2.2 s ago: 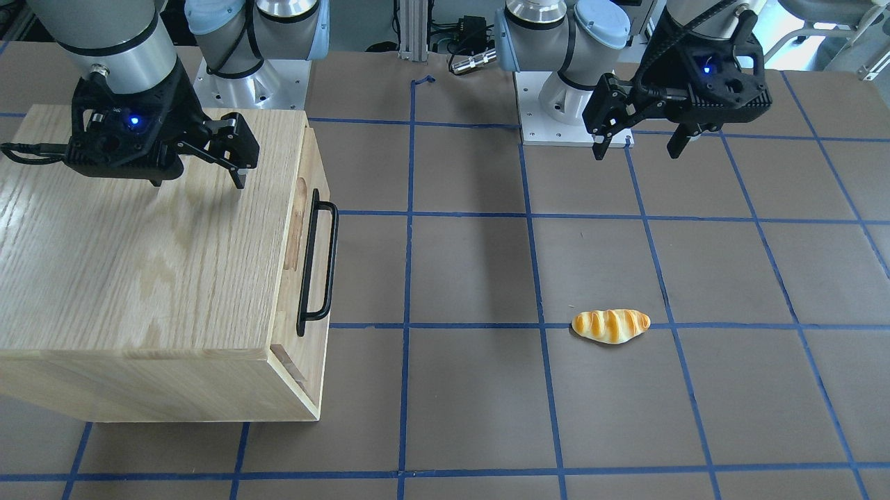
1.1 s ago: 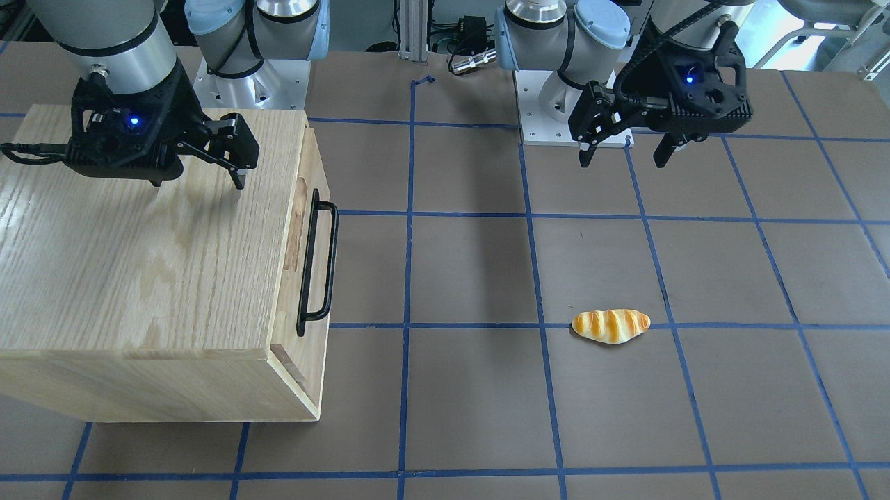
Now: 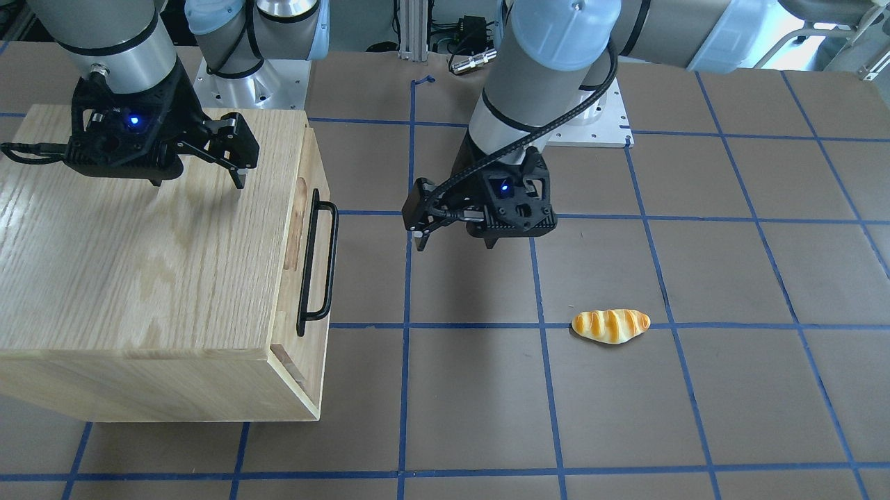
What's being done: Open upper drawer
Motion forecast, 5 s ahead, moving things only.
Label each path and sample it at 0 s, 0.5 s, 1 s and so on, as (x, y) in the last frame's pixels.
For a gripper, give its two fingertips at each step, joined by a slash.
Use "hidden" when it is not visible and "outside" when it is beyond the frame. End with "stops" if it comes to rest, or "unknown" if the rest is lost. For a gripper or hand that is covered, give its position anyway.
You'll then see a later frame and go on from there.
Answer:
wooden upper drawer with black handle: (175, 251) (175, 251) (175, 251) (175, 251) (175, 251) (175, 251) (181, 251) (191, 251) (202, 251) (218, 251) (238, 251)
robot's left gripper: (468, 242)/(406, 249) (420, 242)/(361, 252) (399, 238)/(340, 248) (384, 244)/(325, 252) (385, 250)/(325, 255) (387, 255)/(327, 255) (396, 261)/(337, 259) (400, 261)/(340, 258) (413, 259)/(354, 253) (430, 263)/(370, 257) (446, 256)/(388, 247)

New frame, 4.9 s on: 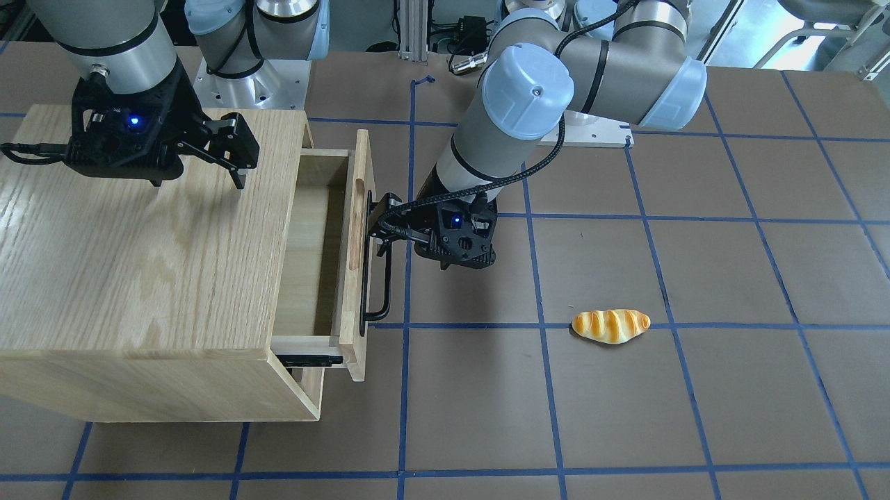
wooden upper drawer with black handle: (236, 251) (246, 251) (256, 251) (269, 251) (282, 251) (293, 251) (304, 251) stops
robot's left gripper: (444, 257)/(386, 248) (456, 255)/(398, 246) (461, 257)/(403, 244) (474, 262)/(417, 248) (487, 267)/(430, 253) (496, 271)/(438, 255) (512, 276)/(454, 260) (519, 278)/(461, 260) (549, 268)/(488, 249) (618, 215)/(548, 204) (658, 186)/(583, 184)

